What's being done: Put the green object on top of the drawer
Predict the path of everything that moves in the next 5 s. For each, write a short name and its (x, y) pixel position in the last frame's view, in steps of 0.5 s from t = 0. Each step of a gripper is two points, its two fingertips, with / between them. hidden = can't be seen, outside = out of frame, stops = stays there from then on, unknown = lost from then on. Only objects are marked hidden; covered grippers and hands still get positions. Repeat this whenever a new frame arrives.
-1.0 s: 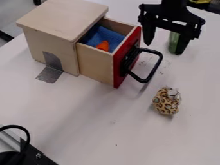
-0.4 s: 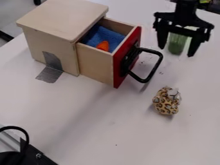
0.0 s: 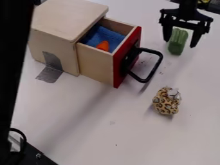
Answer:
green toy pepper: (178, 41) (176, 42) (175, 42) hidden hidden hidden hidden (100, 31) (89, 29) (69, 16) (65, 17)
black robot gripper: (166, 41)/(192, 48) (163, 44)/(187, 50) (159, 47)/(181, 53) outside outside outside outside (86, 40)/(108, 44) (74, 37)/(95, 41) (51, 24)/(73, 27) (46, 23)/(70, 26)

